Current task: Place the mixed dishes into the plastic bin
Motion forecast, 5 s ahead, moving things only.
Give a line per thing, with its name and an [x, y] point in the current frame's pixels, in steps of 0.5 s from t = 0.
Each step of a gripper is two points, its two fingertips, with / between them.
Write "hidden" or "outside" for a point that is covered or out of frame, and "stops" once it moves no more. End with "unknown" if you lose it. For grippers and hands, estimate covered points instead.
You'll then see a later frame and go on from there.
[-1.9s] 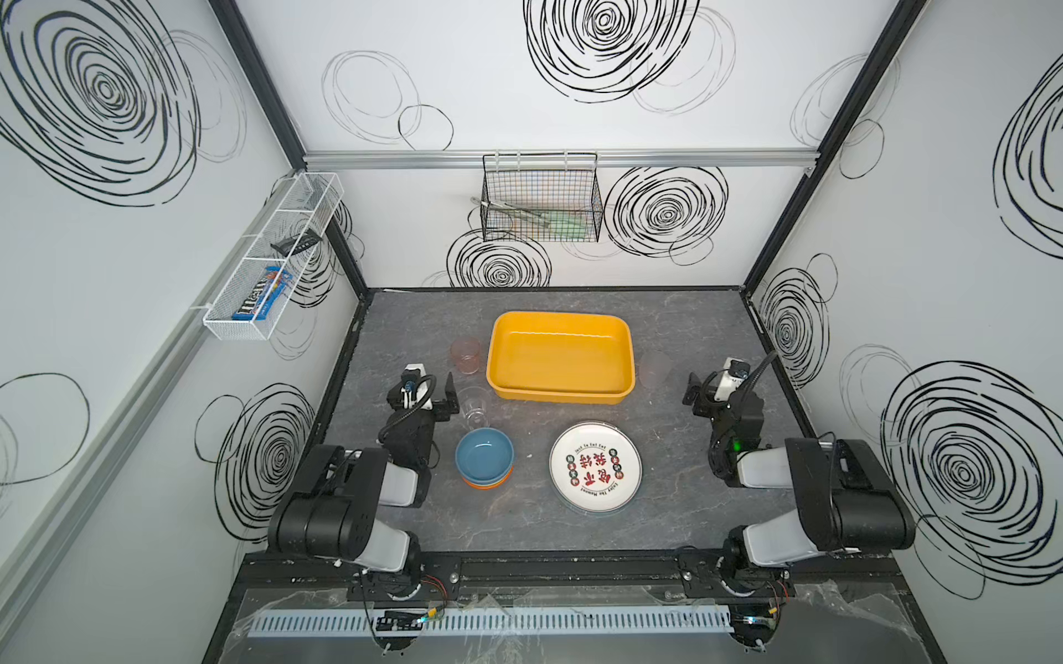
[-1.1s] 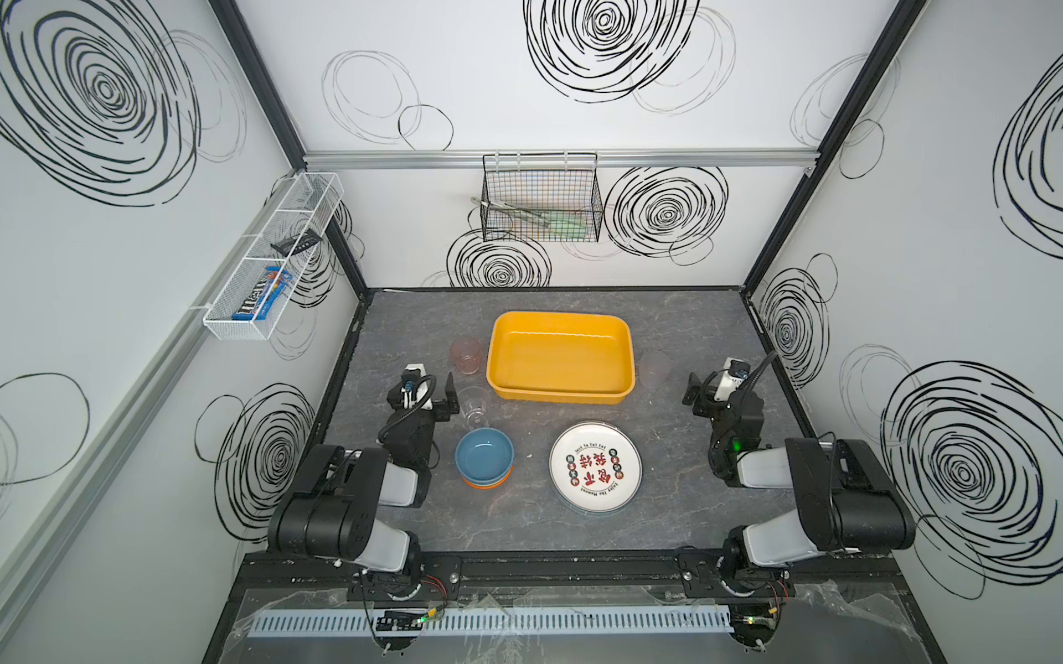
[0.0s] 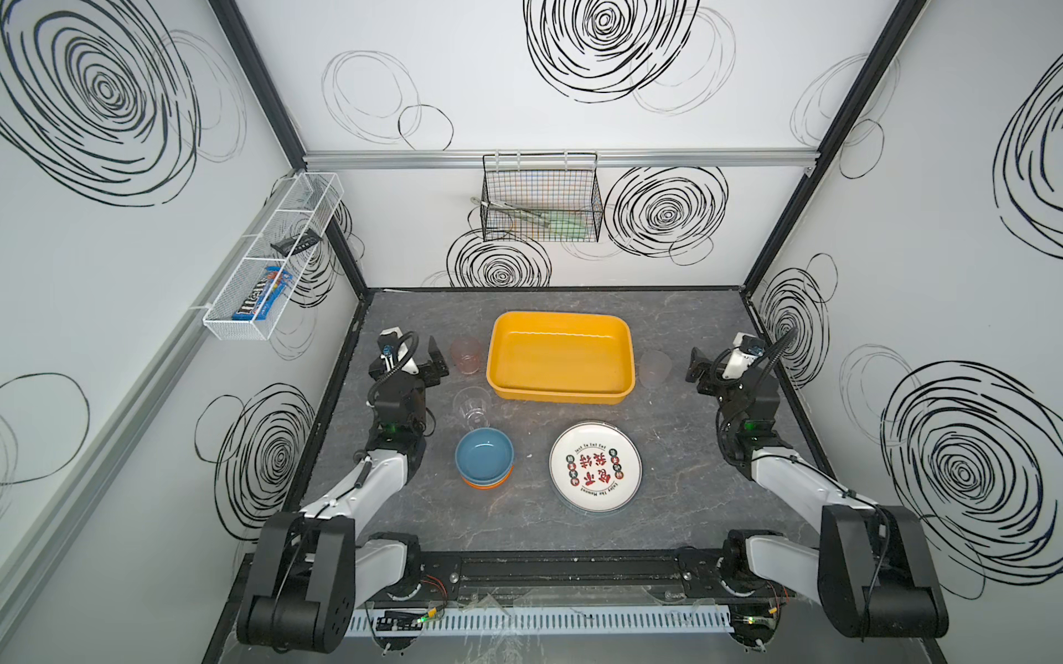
left gripper: [384, 339]/[432, 335] [384, 320]/[440, 325] [458, 342]/[488, 344] [518, 384]/[530, 399] [557, 421]/[558, 442] [564, 440]/[564, 458] [567, 444]/[567, 461] [570, 448]/[570, 465] [573, 451]/[571, 469] [575, 446]/[574, 464] [578, 439]/[578, 457]
right gripper: [694, 347]/[737, 347] [709, 339]/[754, 352] [698, 352]/[724, 359] [674, 387]/[694, 389] [653, 416]/[669, 411] [643, 429]/[658, 419] [641, 432]/[656, 421] [641, 437]/[655, 425] [641, 446]/[652, 436] stops

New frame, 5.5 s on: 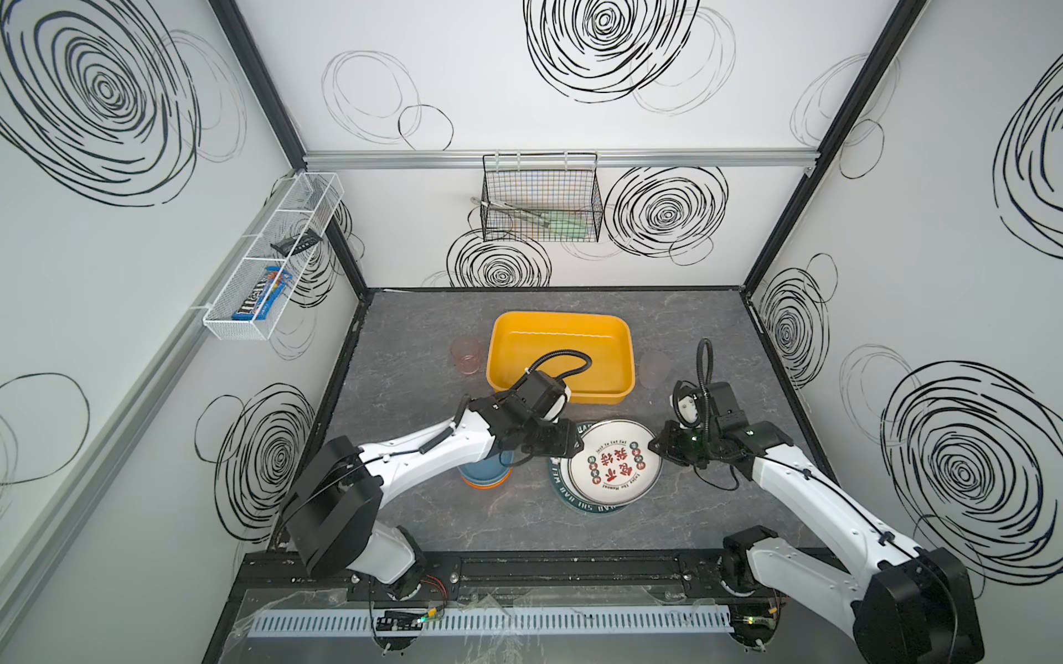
white plate with red characters: [611, 461] [616, 438] [607, 410] [589, 383] [569, 362] [547, 352] [536, 351] stops
left gripper: [581, 432]/[581, 450] [563, 405]/[564, 419] [533, 389]/[535, 400] [512, 386]/[513, 395] [497, 385]/[497, 395] [493, 390]/[493, 400] [492, 394]/[492, 404] [492, 397]/[492, 406] [492, 398]/[492, 407] [492, 398]/[492, 408] [523, 411]/[523, 422]
right gripper: [649, 447]/[654, 442] [654, 425]/[658, 421] [645, 398]/[648, 395] [624, 373]/[627, 369] [602, 352]/[605, 349] [578, 344]/[581, 340] [566, 342]/[569, 339] [563, 345]/[567, 341] [569, 340]/[575, 334] [581, 332]/[590, 322] [603, 368]/[613, 359]

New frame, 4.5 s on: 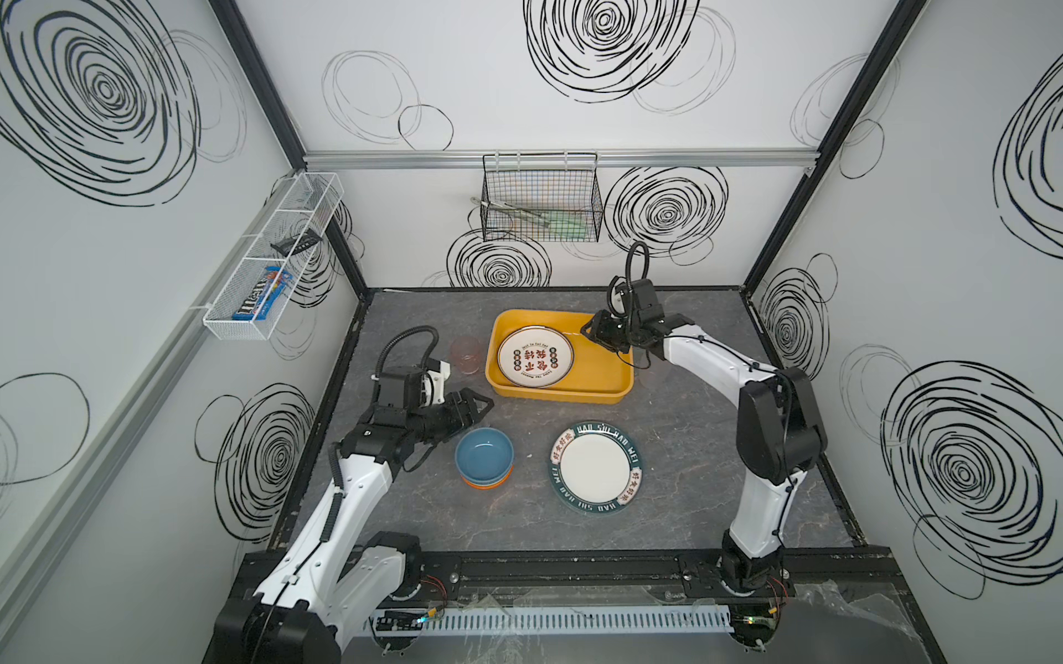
left gripper: [492, 398]/[492, 408] [523, 411]/[523, 422] [553, 423]/[553, 440] [568, 433]/[568, 452] [568, 443]/[566, 461] [568, 445]/[566, 463] [568, 447]/[566, 463] [570, 448]/[567, 465] [572, 448]/[568, 465] stops
right gripper: [581, 332]/[590, 322] [603, 368]/[613, 359] [631, 412]/[643, 402] [643, 437]/[654, 425] [643, 438]/[654, 427] [643, 438]/[654, 427] [643, 439]/[654, 427] [643, 441]/[654, 429] [644, 449]/[654, 436] [643, 464]/[652, 452] [645, 462]/[652, 452]

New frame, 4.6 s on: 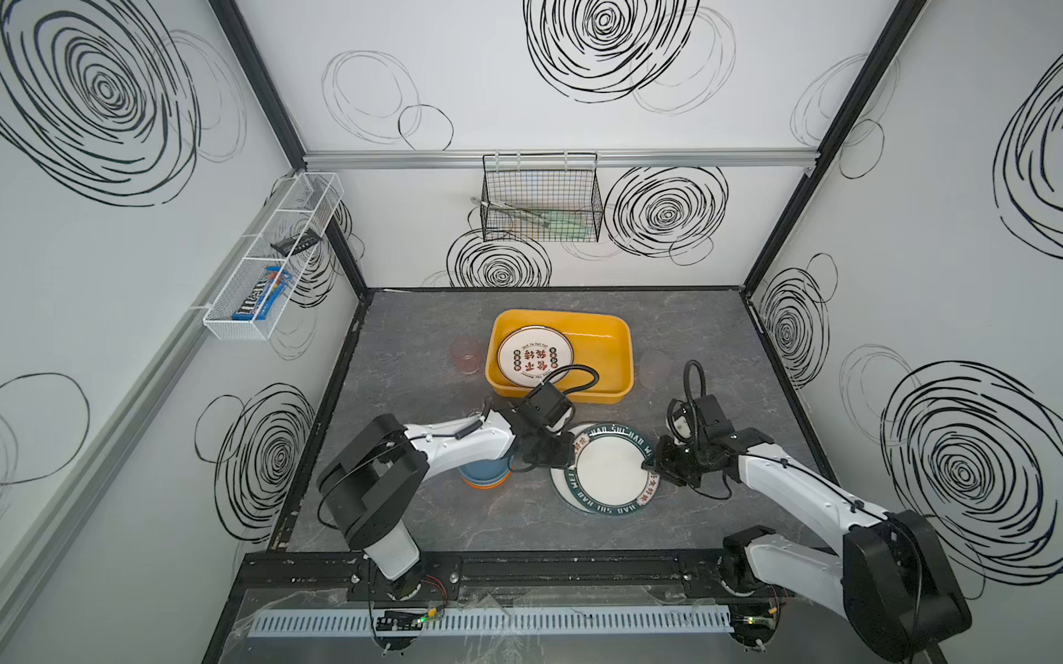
white plate with green lettered rim: [611, 468] [613, 463] [614, 458] [614, 442] [609, 421] [596, 395] [580, 367] [555, 352] [543, 354] stops
left gripper: [573, 448]/[570, 465] [575, 439]/[572, 455] [576, 429]/[574, 446] [566, 414]/[566, 429] [548, 398]/[548, 410] [530, 388]/[530, 400] [513, 383]/[513, 395] [505, 387]/[503, 397] [500, 392]/[498, 402] stops
right gripper: [643, 466]/[651, 455] [646, 461]/[653, 452] [649, 455]/[654, 449] [648, 439]/[653, 434] [644, 416]/[649, 413] [629, 392]/[634, 387] [611, 362]/[614, 357] [585, 349]/[590, 344] [571, 349]/[576, 344] stops

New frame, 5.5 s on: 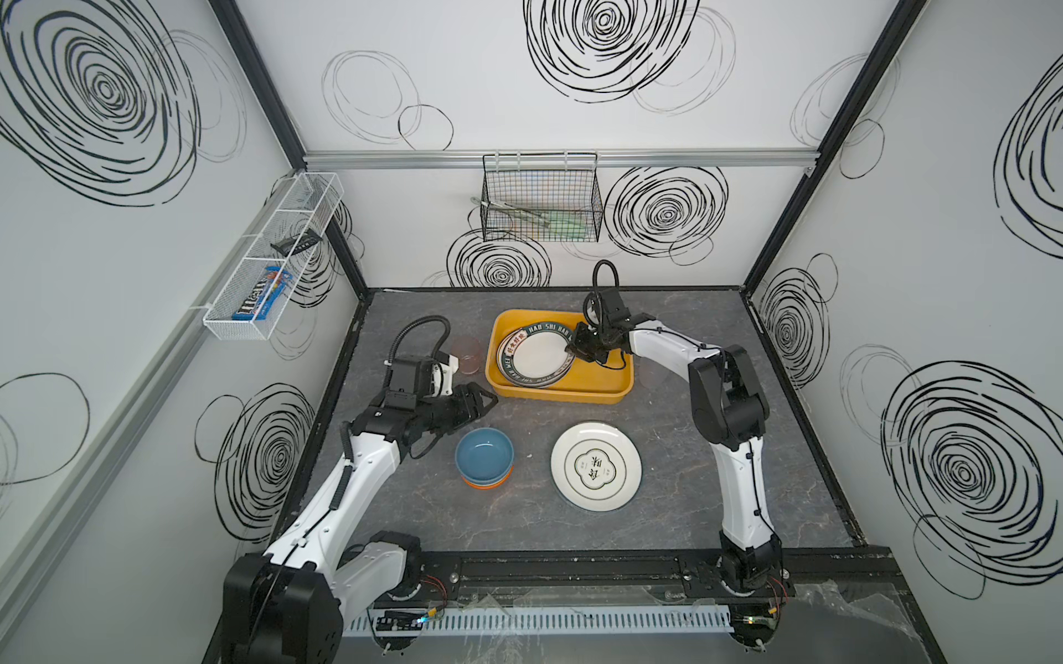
left gripper: [497, 395]/[495, 405] [497, 395]/[495, 405] [497, 396]/[495, 406] [503, 399]/[501, 409] [520, 408]/[519, 419] [541, 420]/[541, 432] [560, 432]/[560, 448] [566, 448]/[565, 465] stops
right gripper: [566, 349]/[571, 344] [568, 352]/[575, 340] [571, 355]/[576, 339] [576, 355]/[581, 340] [593, 373]/[601, 359] [613, 397]/[625, 385] [633, 422]/[646, 412] [640, 452]/[651, 438] stops

